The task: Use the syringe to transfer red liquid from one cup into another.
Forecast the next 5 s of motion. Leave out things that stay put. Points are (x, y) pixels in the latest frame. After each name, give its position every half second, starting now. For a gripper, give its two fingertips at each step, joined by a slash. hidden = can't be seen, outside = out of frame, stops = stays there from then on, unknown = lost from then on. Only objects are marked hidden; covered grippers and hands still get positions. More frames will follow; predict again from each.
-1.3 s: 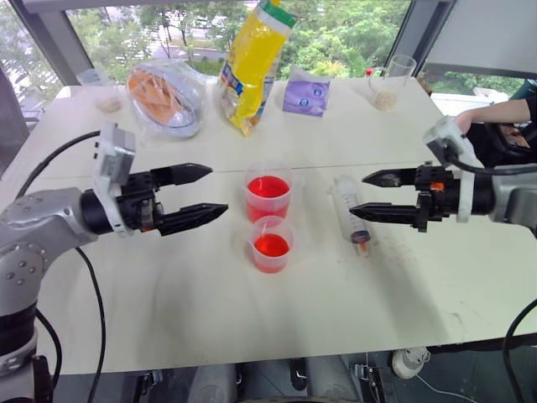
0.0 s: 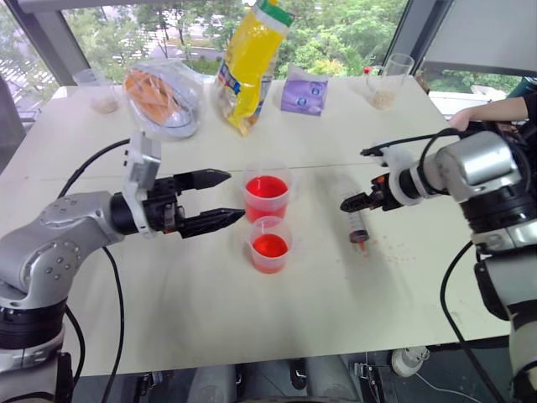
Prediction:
clear plastic syringe: (351, 213) (357, 212) (350, 177) (279, 84) (267, 144) (264, 150) (261, 156) (260, 157) (261, 155) stops
left gripper: (231, 175)/(245, 212) (227, 174)/(243, 210) (220, 162)/(237, 199) (211, 113)/(228, 154) (236, 83)/(258, 119) (248, 96)/(262, 118) (260, 108)/(266, 117) (261, 110)/(265, 115) (262, 103)/(266, 108) (263, 98)/(267, 103) (258, 83)/(268, 97)
right gripper: (340, 207)/(349, 202) (339, 207)/(348, 199) (327, 170)/(337, 158) (255, 71)/(280, 54) (247, 139)/(270, 125) (246, 149)/(268, 135) (244, 159)/(266, 145) stops

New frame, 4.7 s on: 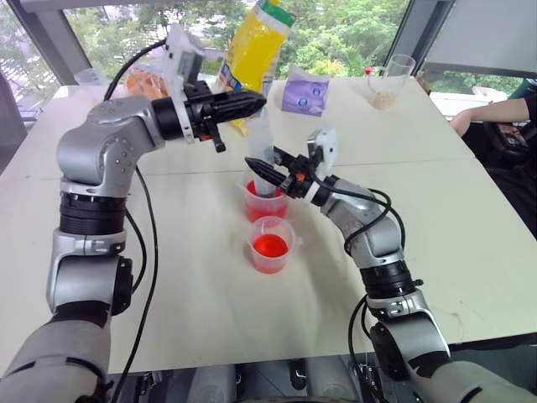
clear plastic syringe: (261, 152) (261, 151) (266, 128) (276, 159) (282, 184) (280, 187) (279, 188) (275, 187) (272, 183) (279, 173) (325, 162)
left gripper: (263, 96)/(267, 102) (255, 74)/(268, 93) (214, 61)/(236, 92) (222, 64)/(240, 94) (244, 77)/(258, 111) (266, 114)/(280, 138) (269, 128)/(274, 135) (263, 131)/(268, 139) (258, 133)/(265, 146) (251, 135)/(264, 168) (230, 146)/(243, 181)
right gripper: (245, 159)/(266, 144) (244, 158)/(265, 144) (248, 134)/(270, 120) (258, 164)/(281, 149) (263, 187)/(285, 171) (261, 192)/(284, 175) (259, 193)/(282, 175) (255, 189)/(278, 170) (252, 182)/(275, 163) (260, 172)/(282, 156) (308, 152)/(322, 144)

